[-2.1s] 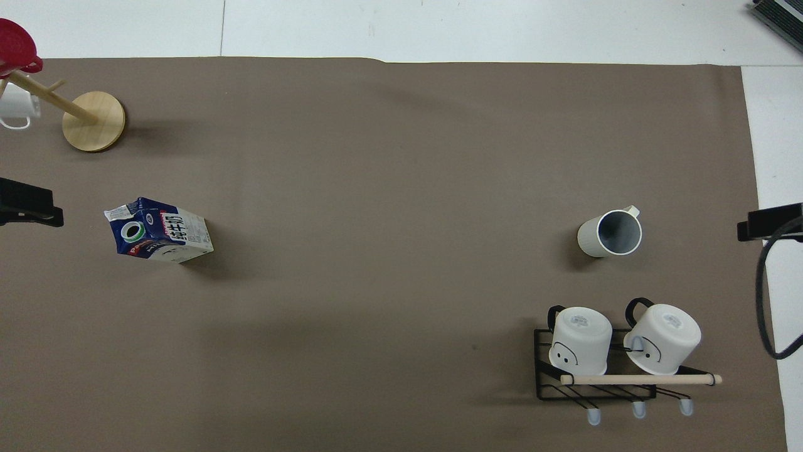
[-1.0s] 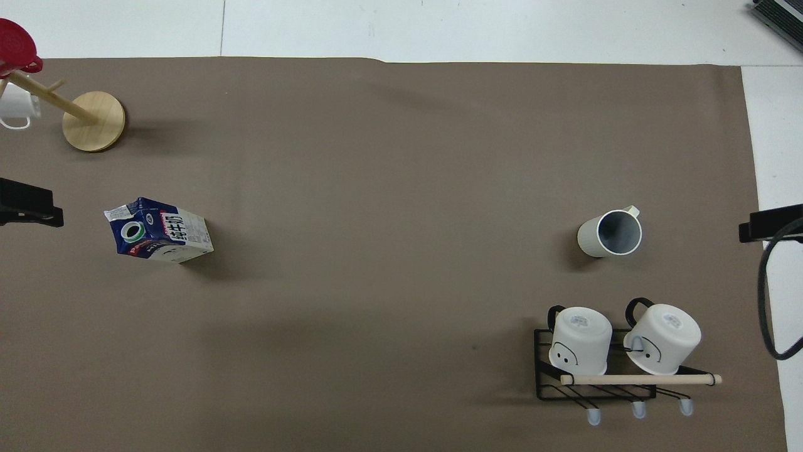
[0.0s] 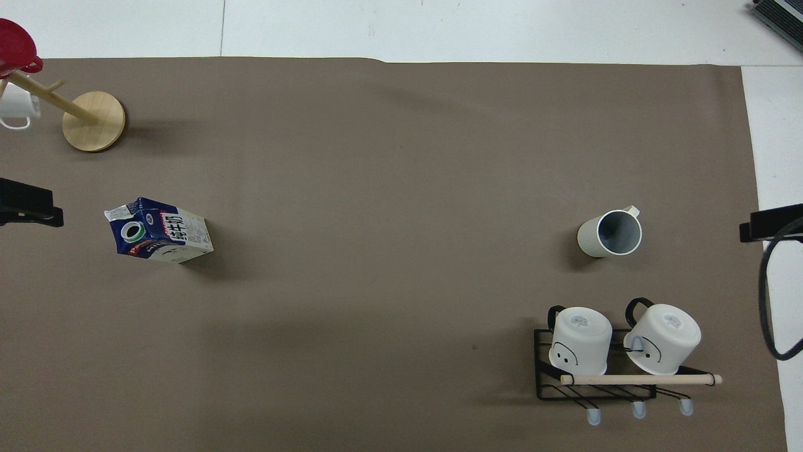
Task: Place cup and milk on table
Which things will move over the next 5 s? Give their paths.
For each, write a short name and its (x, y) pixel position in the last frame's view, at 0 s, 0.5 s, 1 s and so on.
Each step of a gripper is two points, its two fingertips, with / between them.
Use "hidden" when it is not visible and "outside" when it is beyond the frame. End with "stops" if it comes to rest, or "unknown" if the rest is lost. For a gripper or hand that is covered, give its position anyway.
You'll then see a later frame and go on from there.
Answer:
robot's right gripper: outside/(745, 233) outside/(745, 233) outside/(744, 233) outside/(744, 234) outside/(745, 232) outside/(745, 231) outside/(745, 231) outside/(745, 231) outside/(744, 231) outside/(743, 231) (794, 229)/(722, 226)

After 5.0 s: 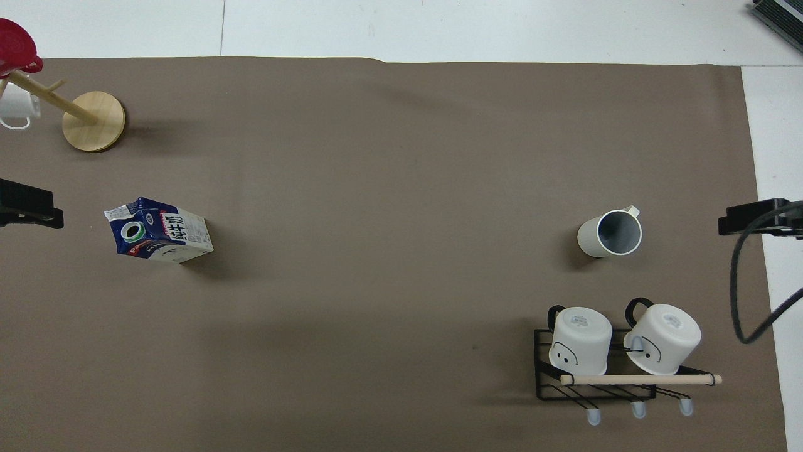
white cup with grey interior: (610, 234) (610, 234) (610, 234) (610, 234) (610, 234) (610, 234) (607, 232) (600, 221) (597, 194) (602, 185) (571, 186)
robot's left gripper: (58, 219)/outside (58, 220)/outside (60, 226)/outside (59, 227)/outside (60, 228)/outside (76, 236)/(3, 239) (102, 236)/(35, 238) (119, 225)/(56, 235) (148, 220)/(90, 233) (153, 220)/(97, 233) (164, 219)/(112, 232)
robot's right gripper: (798, 230)/(726, 226) (752, 227)/(687, 225) (691, 226)/(634, 226) (638, 218)/(587, 221) (619, 224)/(573, 228) (612, 222)/(568, 226) (598, 223)/(576, 225) (581, 219)/(579, 218) (582, 187)/(580, 186) (582, 174)/(580, 173) (513, 193)/(511, 192)

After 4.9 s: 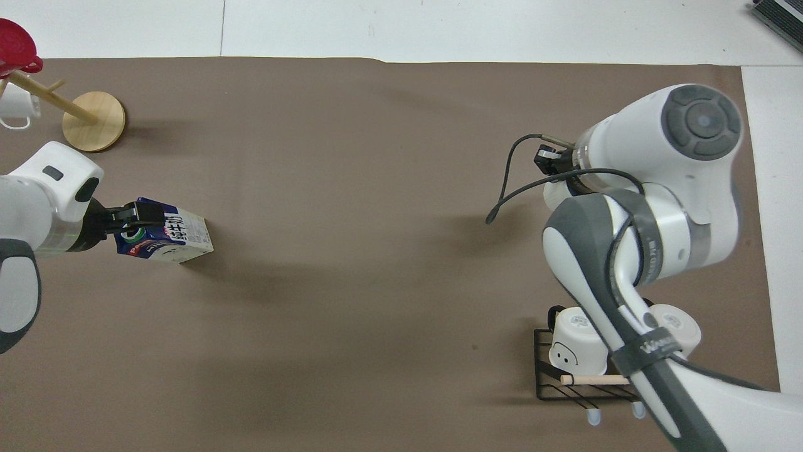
white cup with grey interior: (571, 186) hidden hidden hidden hidden hidden hidden (422, 235) stops
blue and white milk carton: (159, 231) (159, 231) (159, 231) (159, 231) (159, 231) (157, 228) (154, 223) (174, 224) (246, 238) (315, 245) (344, 247)
robot's left gripper: (163, 219)/(110, 232) (166, 220)/(114, 233) (164, 221)/(118, 232) (160, 222)/(125, 231) (157, 222)/(128, 230) (152, 220)/(129, 226) (139, 212)/(114, 217) (173, 217)/(148, 221) (257, 230)/(233, 234) (333, 241)/(309, 244) (345, 238)/(323, 241)
robot's right gripper: (527, 188)/(525, 187) (469, 206)/(467, 205) (425, 219)/(423, 217) (409, 224)/(407, 223) (407, 227)/(406, 226) (420, 232)/(399, 216) (424, 230)/(387, 201) (450, 218)/(405, 191) (552, 198)/(495, 180) (661, 188)/(599, 178) (727, 185)/(663, 179)

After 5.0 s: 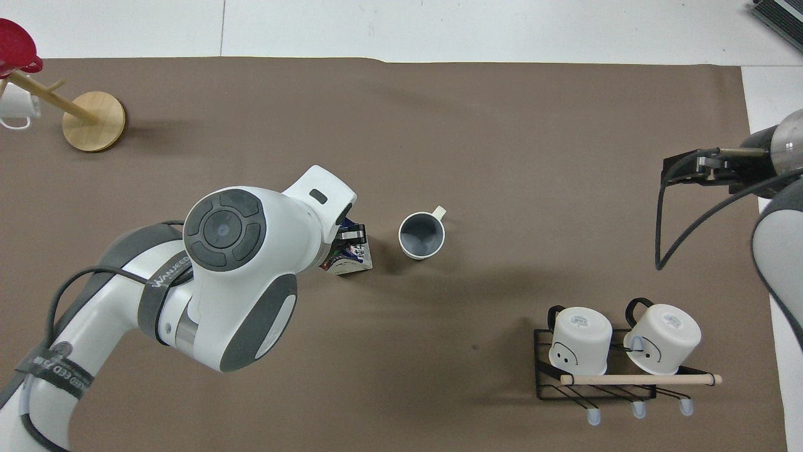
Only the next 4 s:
robot's left gripper: (345, 238)/(323, 241) (352, 237)/(316, 243) (354, 234)/(301, 243) (287, 235)/(227, 239) (175, 231)/(111, 231) (132, 234)/(64, 233) (125, 232)/(56, 232) (94, 226)/(22, 229) (78, 226)/(6, 229)
robot's right gripper: (730, 185)/(666, 179) (759, 190)/(692, 183) (801, 212)/(726, 205) outside/(742, 218) stops

